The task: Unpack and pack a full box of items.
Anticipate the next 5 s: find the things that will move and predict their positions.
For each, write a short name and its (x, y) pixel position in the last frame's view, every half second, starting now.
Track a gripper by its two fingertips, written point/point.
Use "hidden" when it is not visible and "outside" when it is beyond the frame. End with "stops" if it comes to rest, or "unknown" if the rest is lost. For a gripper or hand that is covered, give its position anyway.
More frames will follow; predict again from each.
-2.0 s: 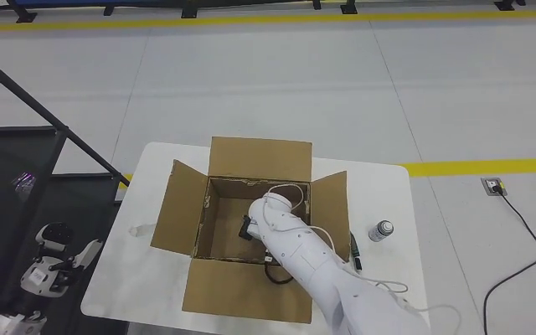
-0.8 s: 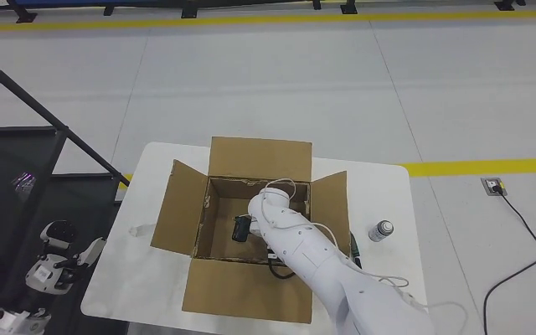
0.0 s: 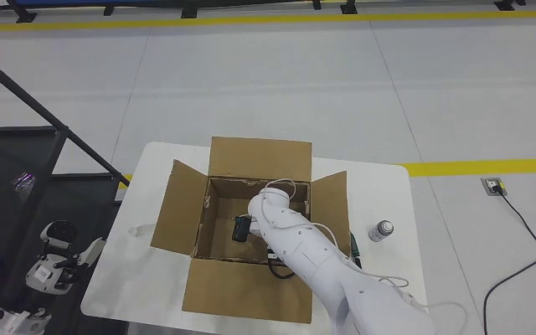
open cardboard box: (253, 224) (253, 224) (253, 224) (253, 224) (252, 235) stops
robot's right gripper: (274, 261)/(282, 217) (274, 261)/(282, 217) (265, 260)/(271, 215) (255, 259)/(265, 214) (253, 264)/(269, 218) (259, 263)/(274, 216) (280, 268)/(286, 219) stops

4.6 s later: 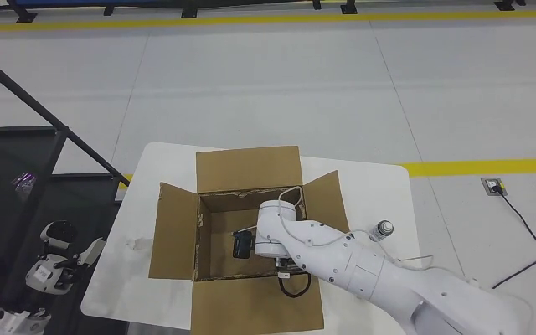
robot's left gripper: (62, 222)/(105, 242) (62, 222)/(105, 242) (62, 222)/(105, 242) (72, 225)/(115, 250) (72, 240)/(115, 268) stops
robot's right gripper: (282, 272)/(284, 221) (282, 272)/(284, 221) (282, 272)/(284, 221) (266, 258)/(270, 209) (287, 271)/(285, 222) (293, 274)/(288, 226) (294, 267)/(290, 220) (296, 269)/(293, 224) (295, 251)/(294, 240) (273, 239)/(274, 228) (284, 234)/(287, 223)

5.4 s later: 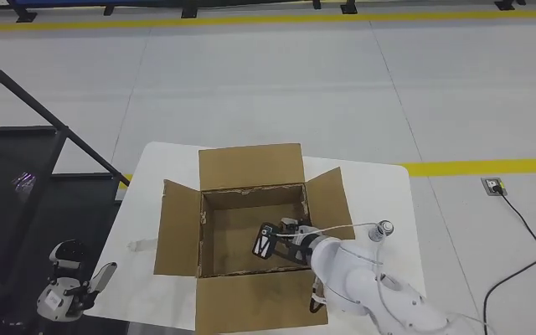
silver metal socket: hidden hidden (385, 240) (408, 260) (406, 266) (399, 265) (394, 261) (389, 263) stops
robot's left gripper: (71, 241)/(115, 268) (71, 241)/(115, 268) (71, 241)/(115, 268) (79, 241)/(123, 267) (79, 241)/(123, 267) (79, 240)/(123, 267) (79, 240)/(123, 267) (79, 240)/(123, 267) (104, 253)/(155, 291) (117, 257)/(165, 294) (154, 267)/(196, 299)
robot's right gripper: (283, 235)/(286, 224) (299, 218)/(309, 207) (393, 255)/(407, 248) (403, 267)/(414, 261) (391, 266)/(401, 261) (389, 263)/(397, 259) (385, 259)/(394, 256) (377, 265)/(402, 255) (379, 285)/(431, 260) stops

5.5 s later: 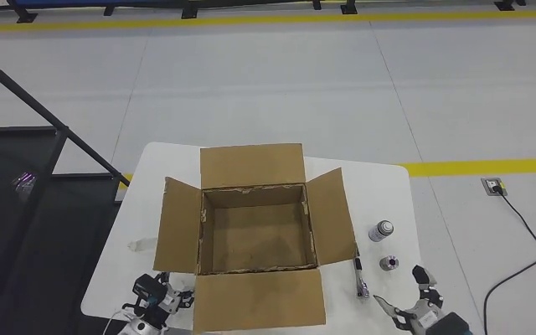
silver metal socket: (389, 263) (389, 263) (389, 263) (389, 263) (389, 263) (389, 263) (386, 265) (386, 265) (400, 227) hidden hidden
robot's left gripper: (168, 255)/(209, 282) (158, 242)/(201, 263) (147, 243)/(190, 265) (96, 262)/(148, 286) (77, 267)/(130, 291) (70, 264)/(122, 285) stops
robot's right gripper: (373, 299)/(421, 266) (336, 305)/(377, 260) (328, 296)/(370, 254) (368, 301)/(413, 262) (377, 291)/(422, 259) (371, 278)/(406, 251) (376, 266)/(392, 254) (376, 269)/(393, 256) (394, 231)/(402, 225) (326, 195)/(334, 186) (279, 185)/(285, 176)

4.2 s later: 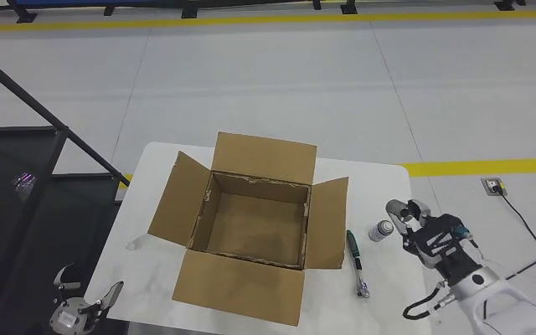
silver metal socket: (405, 214) hidden hidden hidden hidden hidden hidden hidden hidden (237, 220) (237, 220)
robot's right gripper: (391, 211)/(402, 204) (292, 187)/(299, 178) (279, 185)/(285, 176) (256, 198)/(261, 189) (231, 215)/(233, 206) (229, 222)/(232, 214) (227, 237)/(239, 206) (213, 220)/(228, 182) (206, 208)/(230, 163) (249, 204)/(289, 159) (351, 232)/(415, 211)

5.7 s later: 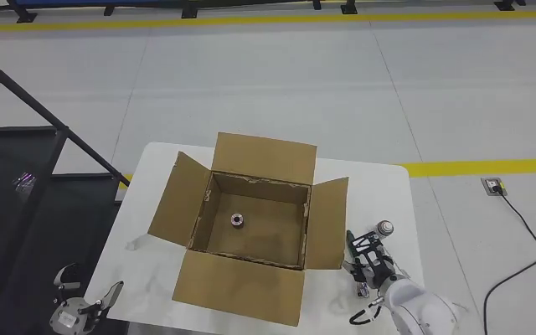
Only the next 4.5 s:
green-handled ratchet wrench: (358, 264) (358, 264) (358, 264) (349, 242) (326, 189) (301, 154) (267, 193) (255, 210) stops
robot's right gripper: (339, 265)/(378, 246) (347, 270)/(371, 262) (348, 265)/(369, 258) (358, 256)/(359, 256) (416, 200)/(417, 199) (282, 151)/(282, 150) (251, 197)/(251, 196) (258, 218)/(258, 217) (254, 224)/(262, 213) (239, 215)/(248, 202)

